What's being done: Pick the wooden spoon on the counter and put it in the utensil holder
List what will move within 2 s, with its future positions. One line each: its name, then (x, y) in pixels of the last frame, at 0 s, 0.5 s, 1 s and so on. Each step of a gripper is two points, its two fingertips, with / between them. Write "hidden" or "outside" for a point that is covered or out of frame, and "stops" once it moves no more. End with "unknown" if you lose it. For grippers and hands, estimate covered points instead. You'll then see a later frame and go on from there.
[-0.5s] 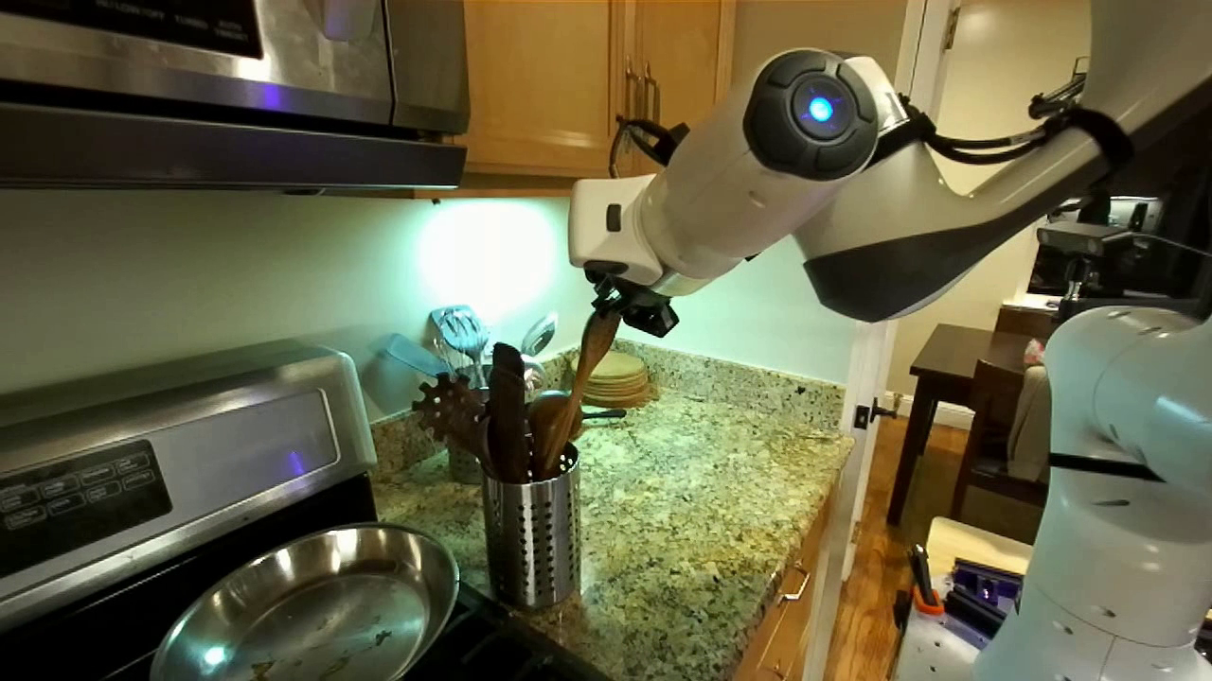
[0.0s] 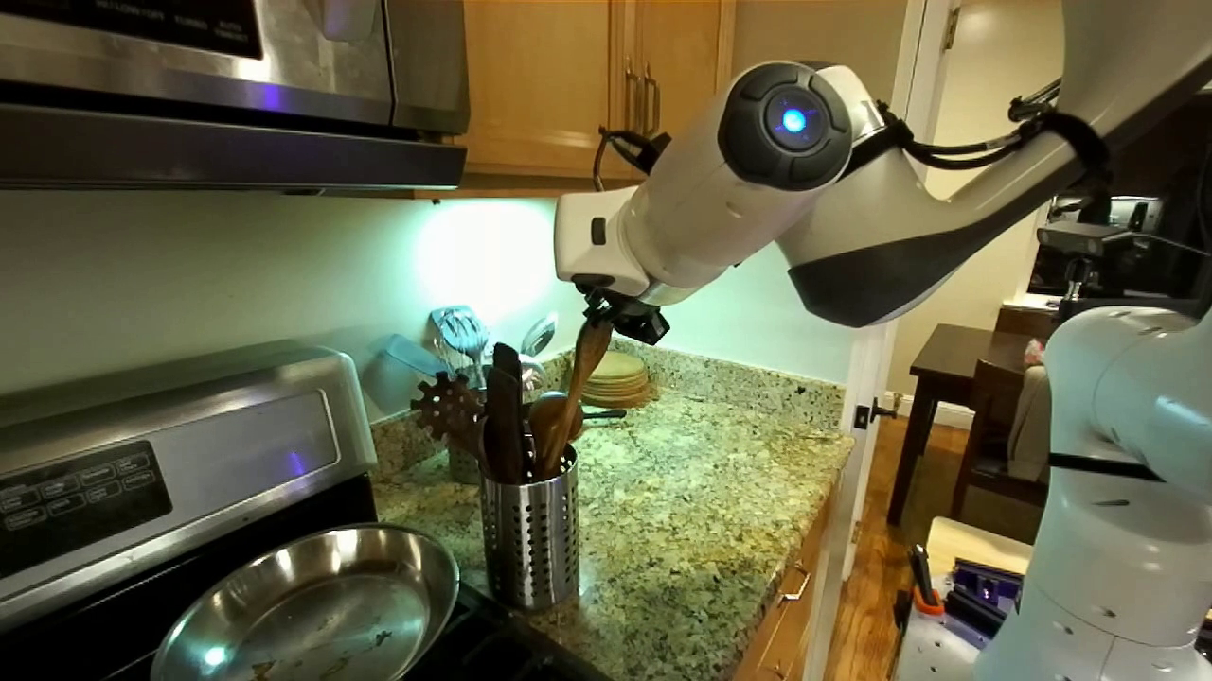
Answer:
wooden slotted spoon: (568, 412) (552, 460) stops
gripper: (589, 312)/(593, 317) (572, 291)/(590, 310) (561, 221)/(599, 275) (606, 181)/(635, 251) (645, 175)/(660, 244)

